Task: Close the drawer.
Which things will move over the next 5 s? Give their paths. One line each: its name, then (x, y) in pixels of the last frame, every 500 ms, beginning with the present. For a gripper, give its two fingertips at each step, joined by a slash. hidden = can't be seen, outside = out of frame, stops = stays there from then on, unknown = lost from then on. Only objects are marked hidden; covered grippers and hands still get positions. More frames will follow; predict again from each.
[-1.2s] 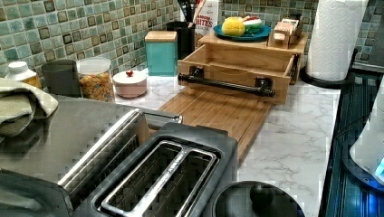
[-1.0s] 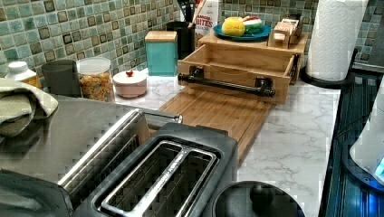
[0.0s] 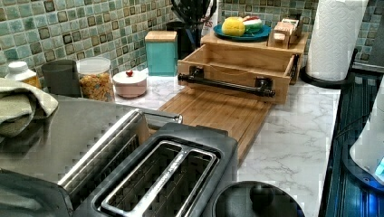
wooden drawer with black handle: (236, 73) (236, 73) (236, 73) (236, 73) (236, 73) (236, 73) (238, 72) (242, 67) (248, 60) (250, 56) (250, 56)
black robot gripper: (197, 49)/(196, 46) (203, 66)/(202, 64) (206, 80)/(205, 78) (205, 89)/(203, 87) (205, 94)/(203, 92) (205, 95)/(204, 94) (209, 93)/(207, 91) (217, 85)/(215, 83) (224, 76)/(223, 74) (231, 69)/(229, 67) (232, 69)/(230, 67)

